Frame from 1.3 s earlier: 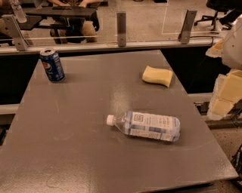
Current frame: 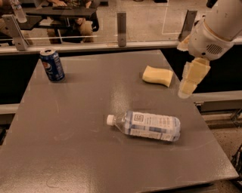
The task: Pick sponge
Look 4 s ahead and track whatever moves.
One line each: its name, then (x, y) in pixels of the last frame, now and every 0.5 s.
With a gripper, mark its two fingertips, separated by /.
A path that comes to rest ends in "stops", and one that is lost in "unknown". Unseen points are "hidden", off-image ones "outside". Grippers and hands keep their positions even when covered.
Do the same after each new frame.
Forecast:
yellow sponge: (157, 76) (157, 76) (157, 76) (157, 76) (157, 76) (157, 76) (157, 77) (155, 69) (152, 60)
robot gripper: (183, 96)/(178, 48) (173, 90)/(169, 50) (167, 89)/(163, 52) (162, 89)/(160, 56) (160, 90)/(158, 59) (158, 89)/(156, 63) (156, 84)/(155, 69) (154, 77)/(153, 63) (151, 69)/(149, 54)

